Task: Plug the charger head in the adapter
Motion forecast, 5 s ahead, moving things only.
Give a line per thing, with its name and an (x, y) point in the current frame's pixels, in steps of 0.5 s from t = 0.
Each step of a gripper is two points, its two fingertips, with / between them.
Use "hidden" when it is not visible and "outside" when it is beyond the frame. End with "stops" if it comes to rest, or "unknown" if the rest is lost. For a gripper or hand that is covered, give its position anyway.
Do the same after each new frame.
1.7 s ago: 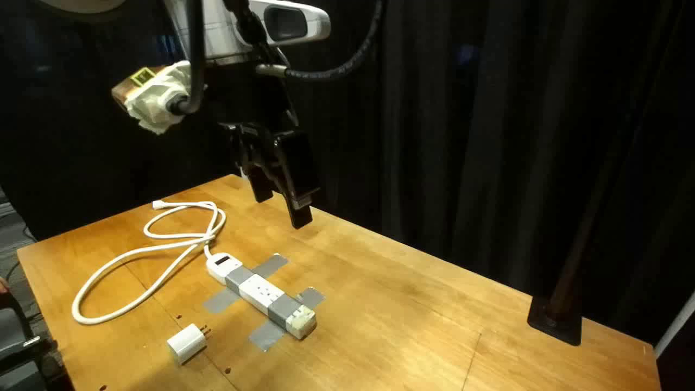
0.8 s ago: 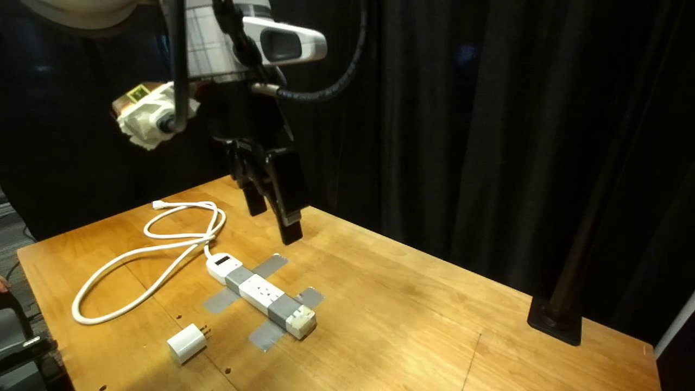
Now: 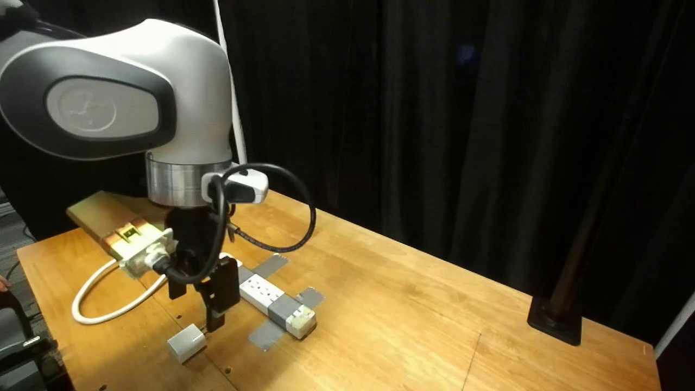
white charger head: (188, 343) (188, 343) (190, 344) (192, 345) (195, 347) (197, 350) (200, 348) (204, 320) (207, 291) (252, 287) (248, 289)
gripper: (215, 328)/(179, 299) (212, 342)/(177, 314) (197, 360)/(170, 329) (188, 363)/(170, 339) (184, 363)/(173, 346) (192, 359)/(182, 342) (183, 378)/(177, 357) (150, 373)/(153, 352) (183, 295)/(187, 278) (244, 294)/(250, 278) (247, 301)/(254, 284)

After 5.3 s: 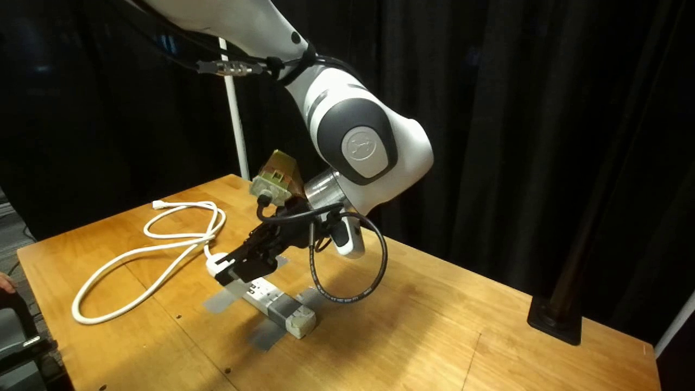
white charger head: (230, 279) (218, 250) (229, 244) (236, 254) (246, 268) (254, 270) (252, 270) stops
gripper: (219, 283)/(227, 266) (202, 251)/(214, 232) (217, 241)/(233, 228) (221, 254)/(237, 242) (232, 268)/(246, 255) (240, 271)/(254, 257) (237, 271)/(250, 257) (234, 270)/(247, 256) (233, 270)/(246, 255) (229, 266)/(243, 252) (229, 265)/(244, 252)

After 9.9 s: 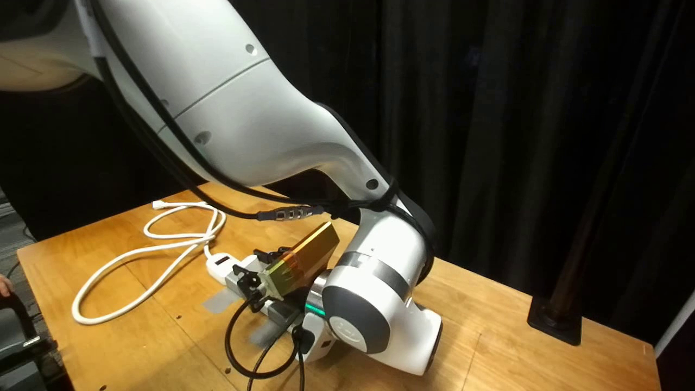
white charger head: (250, 272) (248, 268) (241, 258) (233, 260) (238, 267) (245, 270) (248, 272) stops
gripper: (232, 272)/(251, 258) (231, 270)/(249, 255) (225, 260)/(243, 245) (215, 259)/(234, 244) (219, 268)/(238, 254) (231, 271)/(249, 257) (231, 272)/(249, 258) (228, 278)/(258, 255) (236, 289)/(270, 261) (222, 234)/(252, 216) (212, 240)/(233, 228)

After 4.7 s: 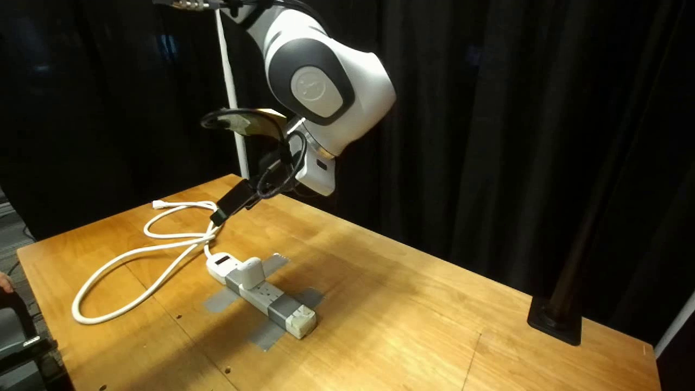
gripper: (215, 225)/(243, 210) (221, 262)/(233, 253) (247, 277)/(248, 276) (255, 261)/(255, 259) (248, 249)/(247, 248) (215, 249)/(213, 248) (229, 260)/(226, 258) (247, 260)/(245, 258) (254, 264)/(251, 262) stops

